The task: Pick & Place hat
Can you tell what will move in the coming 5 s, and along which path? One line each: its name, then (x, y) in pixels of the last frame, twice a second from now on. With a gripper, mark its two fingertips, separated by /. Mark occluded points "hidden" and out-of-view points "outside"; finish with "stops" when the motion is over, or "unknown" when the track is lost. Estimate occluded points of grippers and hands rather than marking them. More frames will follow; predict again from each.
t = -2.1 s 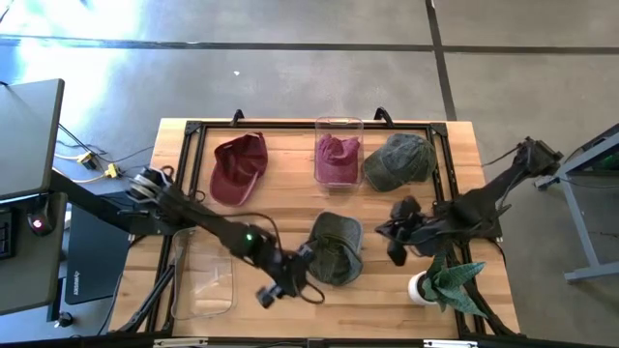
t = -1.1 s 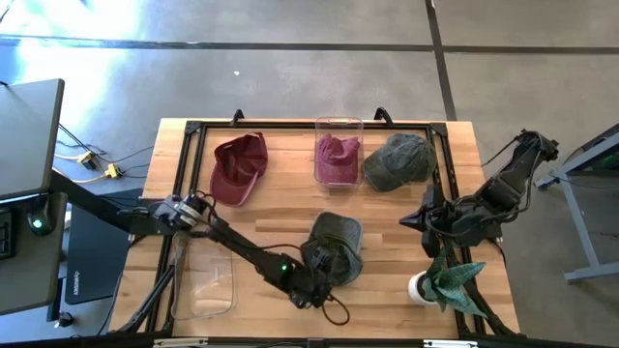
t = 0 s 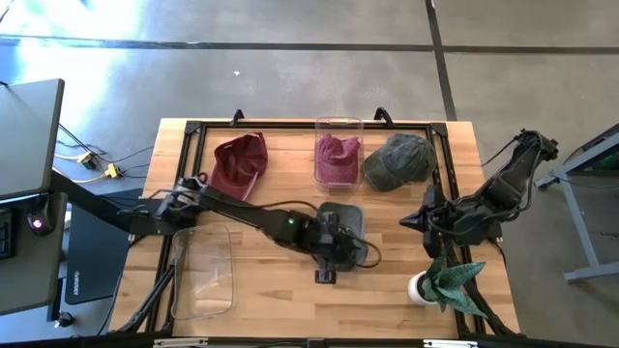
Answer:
dark green cap: (339, 239) (339, 239) (339, 239) (340, 236) (341, 240) (344, 247) (345, 264) (353, 273) (379, 284) (390, 284) (394, 282)
robot's left gripper: (344, 253)/(344, 253) (335, 273)/(329, 280) (338, 253)/(329, 265) (330, 259)/(330, 259) (331, 251)/(331, 252) (336, 261)/(336, 261) (347, 262)/(347, 262) (351, 261)/(351, 261) (352, 261)/(351, 266) (374, 238)/(369, 261) (380, 274)/(369, 289)
robot's right gripper: (400, 223)/(400, 223) (404, 223)/(404, 223) (404, 224)/(404, 224) (404, 224)/(404, 224) (404, 223)/(404, 223) (397, 246)/(394, 235) (383, 257)/(374, 235) (380, 283)/(370, 271) (397, 285)/(397, 285) (402, 280)/(402, 279) (408, 272)/(407, 272)

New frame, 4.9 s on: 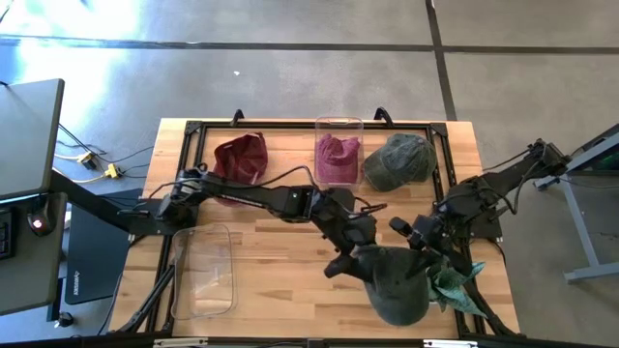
robot's left gripper: (384, 267)/(373, 285) (368, 289)/(367, 291) (367, 281)/(364, 285) (368, 239)/(362, 253) (390, 236)/(385, 256) (402, 250)/(391, 271) (397, 258)/(391, 272) (399, 265)/(389, 282) (392, 278)/(390, 281) (396, 270)/(391, 280) (400, 255)/(395, 273)

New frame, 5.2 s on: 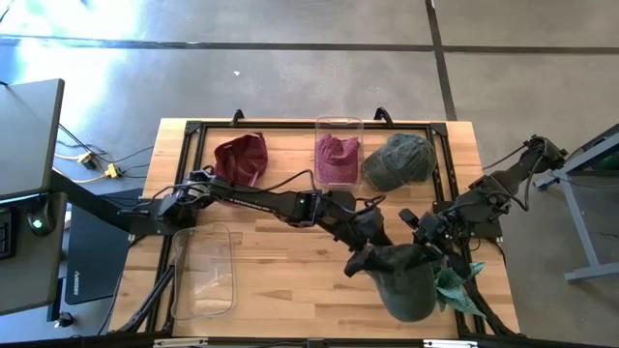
dark green cap: (402, 280) (401, 280) (399, 282) (386, 288) (335, 263) (266, 224) (223, 245) (204, 268) (196, 269) stops
robot's left gripper: (399, 256)/(394, 273) (397, 261)/(393, 274) (393, 271)/(392, 272) (384, 282)/(383, 283) (341, 253)/(341, 253) (276, 219)/(276, 219) (237, 249)/(237, 250) (209, 277)/(209, 277) (203, 269)/(203, 270) (196, 267)/(196, 267) (199, 289)/(199, 290)
robot's right gripper: (404, 268)/(404, 267) (403, 266)/(402, 265) (403, 266)/(402, 265) (403, 266)/(402, 264) (396, 256)/(390, 245) (388, 243)/(385, 233) (385, 235)/(383, 224) (382, 229)/(381, 218) (367, 220)/(366, 209) (338, 220)/(337, 210) (334, 213)/(333, 203)

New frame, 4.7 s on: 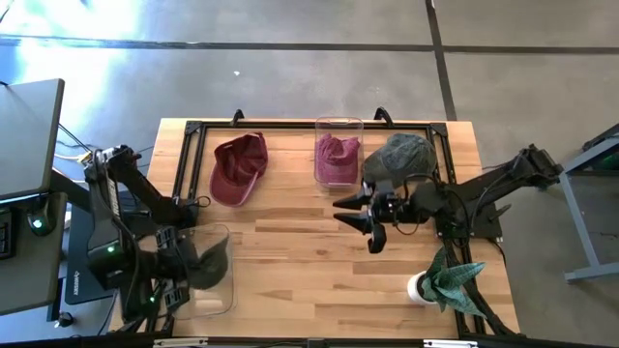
dark green cap: (195, 264) (198, 274) stops
robot's left gripper: (199, 268)/(199, 268) (198, 284)/(198, 284) (193, 278)/(194, 281) (184, 257)/(188, 263) (179, 263)/(187, 271) (170, 258)/(181, 267) (232, 245)/(233, 245) (231, 256)/(231, 256) (218, 259)/(218, 259) (227, 257)/(229, 258) (199, 271)/(203, 273)

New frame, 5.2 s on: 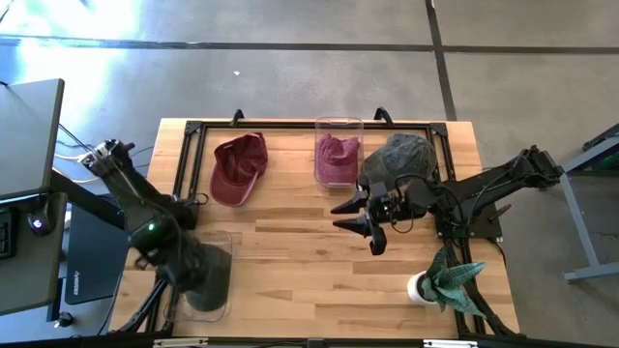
dark green cap: (201, 275) (201, 276) (203, 275) (205, 272) (207, 269) (208, 267) stops
maroon cap: (238, 168) (238, 168) (238, 168) (238, 168) (238, 168) (238, 168) (238, 168) (238, 168) (238, 168) (240, 166) (254, 156)
robot's left gripper: (177, 286)/(177, 287) (153, 289)/(153, 289) (182, 266)/(182, 266) (195, 254)/(195, 254) (206, 261)/(206, 261) (221, 257)/(221, 257) (209, 256)/(209, 256) (259, 204)/(259, 204) (248, 191)/(263, 200) (240, 197)/(249, 204) (245, 187)/(246, 188)
robot's right gripper: (333, 223)/(331, 213) (337, 235)/(333, 224) (337, 234)/(333, 224) (336, 231)/(332, 221) (333, 222)/(331, 212) (334, 224)/(331, 214) (334, 224)/(332, 214) (373, 221)/(368, 211) (386, 225)/(381, 215) (385, 222)/(382, 212) (379, 185)/(379, 176)

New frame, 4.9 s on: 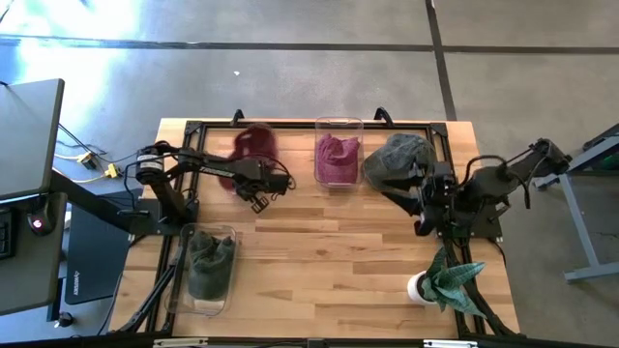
maroon cap: (249, 159) (274, 141) (305, 138) (322, 174) (331, 191) (336, 171) (338, 166) (335, 189) (333, 211) (322, 222) (315, 228)
robot's left gripper: (243, 189)/(243, 189) (255, 182)/(255, 182) (271, 182)/(271, 183) (293, 200)/(293, 200) (291, 221)/(291, 221) (301, 202)/(301, 202) (306, 190)/(306, 190) (306, 192)/(306, 192) (298, 202)/(296, 208) (277, 199)/(275, 210) (266, 224)/(266, 225)
robot's right gripper: (382, 192)/(381, 182) (353, 173)/(355, 164) (356, 117)/(363, 107) (342, 169)/(342, 166) (351, 169)/(349, 166) (392, 167)/(386, 147) (371, 159)/(371, 138) (352, 170)/(351, 165) (374, 226)/(373, 226) (347, 211)/(347, 211) (356, 229)/(359, 219)

